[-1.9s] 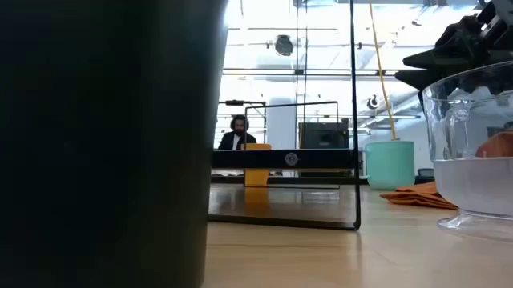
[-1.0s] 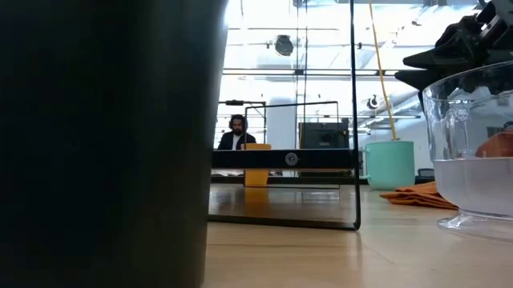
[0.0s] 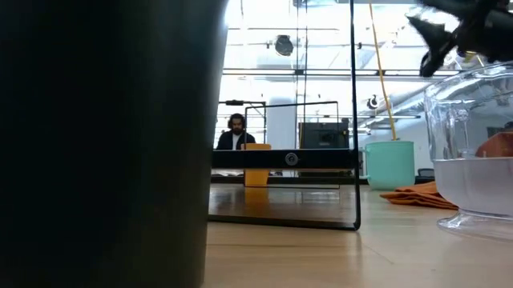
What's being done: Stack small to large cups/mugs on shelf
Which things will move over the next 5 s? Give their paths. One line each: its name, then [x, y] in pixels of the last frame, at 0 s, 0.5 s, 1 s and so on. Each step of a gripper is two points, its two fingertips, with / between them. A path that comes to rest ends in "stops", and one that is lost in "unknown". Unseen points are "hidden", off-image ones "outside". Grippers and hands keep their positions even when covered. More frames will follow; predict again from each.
right gripper: [406, 16]/[417, 0] [430, 0]/[441, 0] [415, 0]/[425, 0] [378, 6]/[393, 0] [372, 5]/[393, 0] outside outside [481, 78]/[511, 44] [449, 73]/[491, 43] [432, 81]/[472, 60] [437, 101]/[466, 90]

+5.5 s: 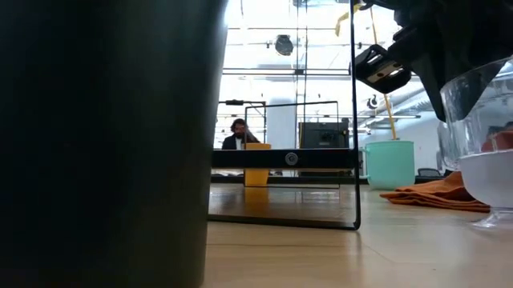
clear glass footed mug: [499, 144] [475, 125] [412, 58] [369, 54] [327, 71] [308, 84] [304, 91] [298, 92] [298, 89] [293, 91] [293, 91]
right gripper: [443, 122]/[459, 120] [425, 108]/[437, 106] [369, 58]/[378, 54] [333, 53]/[341, 51] [295, 62]/[302, 62] [276, 73]/[283, 75] [271, 81]/[278, 84] [267, 80]/[274, 84] [266, 77]/[273, 81] [255, 69]/[263, 75] [252, 41]/[261, 46]

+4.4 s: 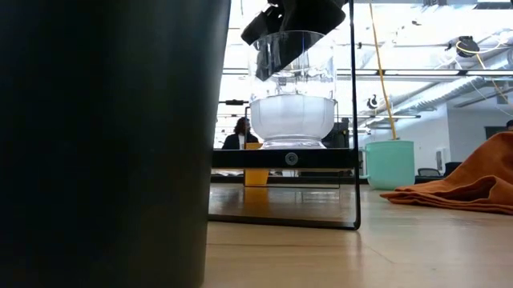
right gripper: [256, 75]/[264, 81] [252, 47]/[261, 51] outside outside outside outside outside outside outside outside outside
left gripper: outside outside outside outside outside outside outside outside outside [196, 93]/[234, 93] [194, 106]/[233, 107]

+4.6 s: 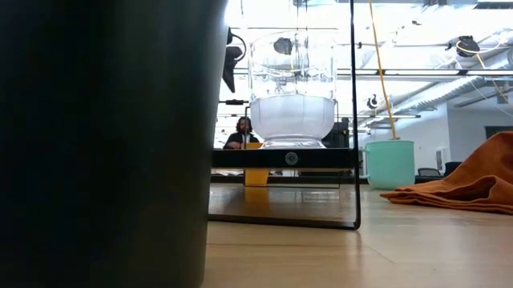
large black tumbler: [76, 136] [76, 136] [76, 136] [87, 136] [111, 136] [123, 136] [128, 136] stops
left gripper: [196, 93]/[234, 93] [193, 109]/[232, 110] [190, 126]/[230, 127] [188, 136]/[229, 138] outside outside outside outside outside outside outside

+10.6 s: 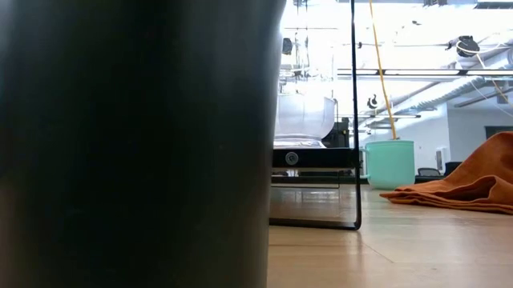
large black tumbler: [131, 136] [131, 136] [131, 136] [131, 136] [131, 136] [131, 136] [131, 136] [147, 136] [185, 136] [223, 136] [223, 136]

